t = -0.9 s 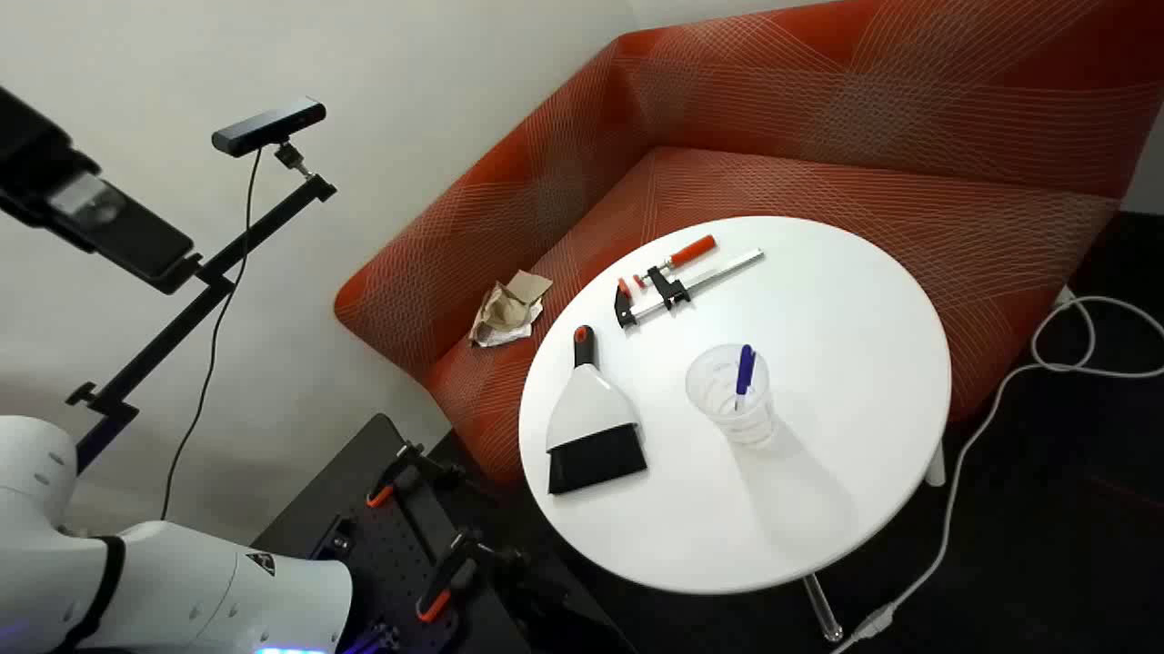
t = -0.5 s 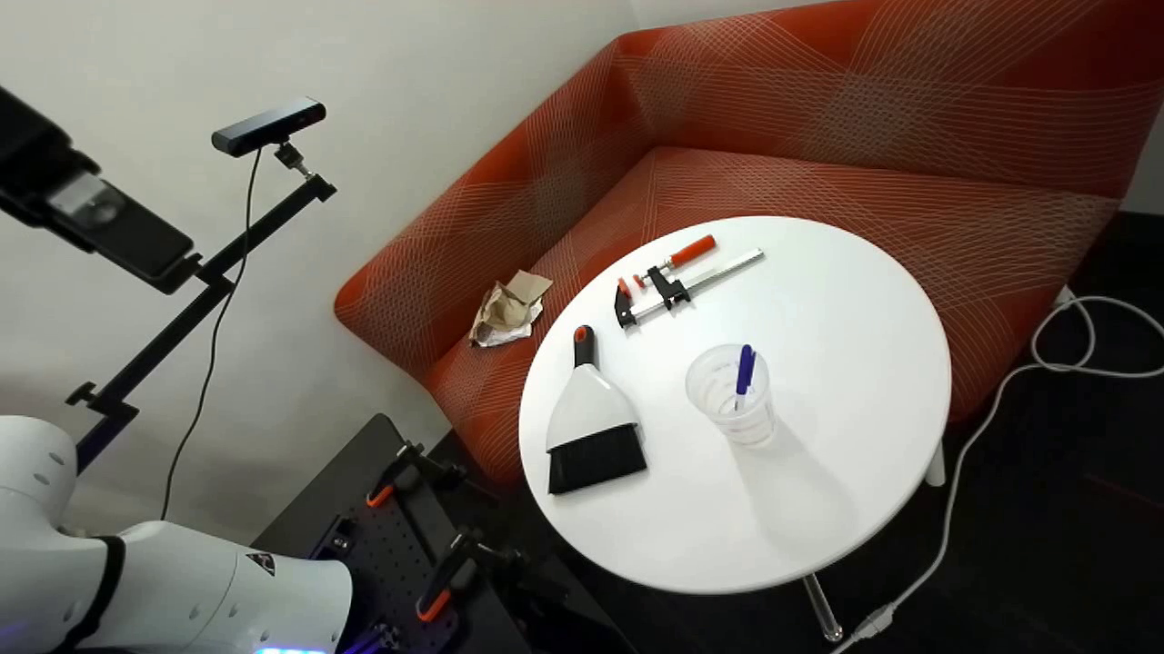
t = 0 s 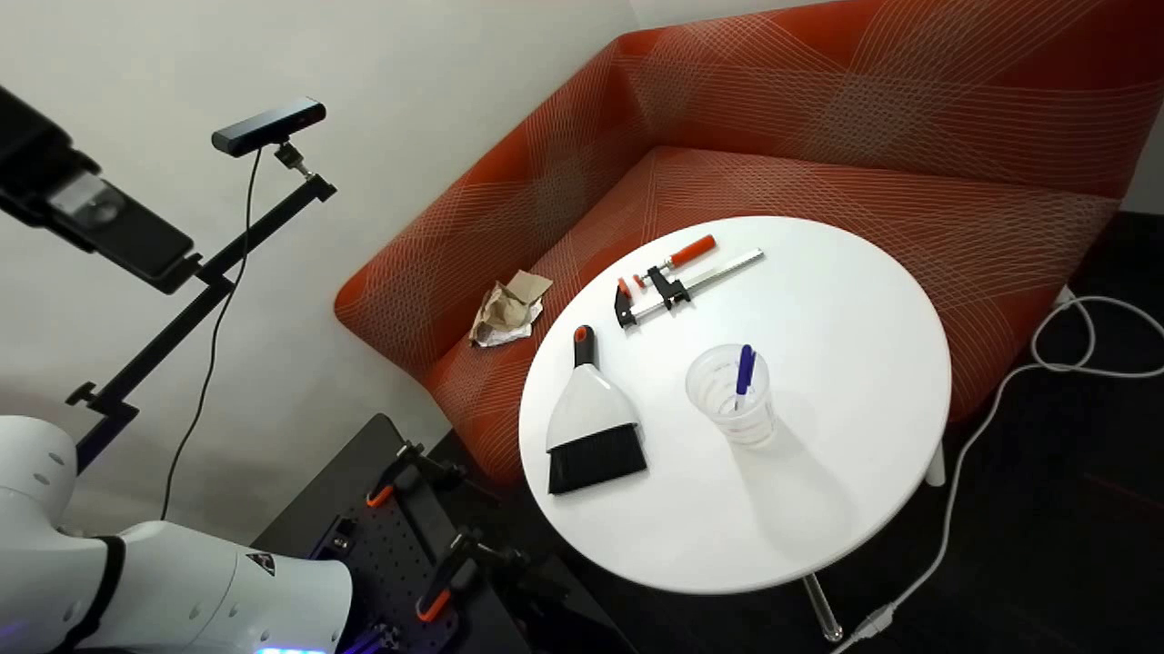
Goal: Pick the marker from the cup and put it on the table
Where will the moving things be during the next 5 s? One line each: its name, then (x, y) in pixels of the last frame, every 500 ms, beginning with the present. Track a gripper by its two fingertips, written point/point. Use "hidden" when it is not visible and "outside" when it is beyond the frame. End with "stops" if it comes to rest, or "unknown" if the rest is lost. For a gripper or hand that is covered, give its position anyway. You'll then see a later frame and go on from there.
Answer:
gripper: (182, 255)/(186, 279) (267, 223)/(251, 250) (470, 242)/(419, 247) (601, 279)/(543, 268) (669, 334)/(611, 313) (693, 345)/(633, 323) (704, 367)/(643, 340) (732, 390)/(688, 368) (741, 388)/(712, 374) (763, 389)/(735, 375) (772, 386)/(760, 380)

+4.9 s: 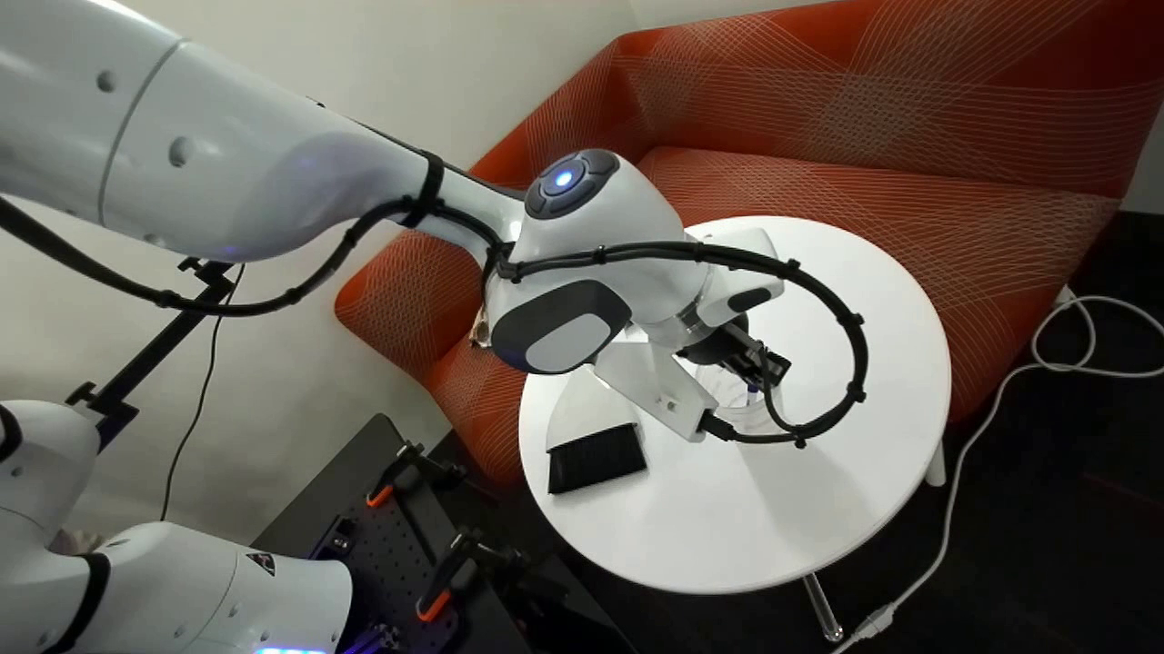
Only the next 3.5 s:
blue-capped marker: (753, 385) (741, 376) (721, 350) (674, 284) (654, 281) (662, 306) (672, 324) (681, 338)
gripper: (769, 387)/(756, 381) (773, 383)/(762, 377) (742, 351)/(730, 346) (688, 266)/(677, 264) (664, 265)/(654, 263) (671, 285)/(662, 284) (682, 309)/(672, 309) (699, 302)/(659, 302)

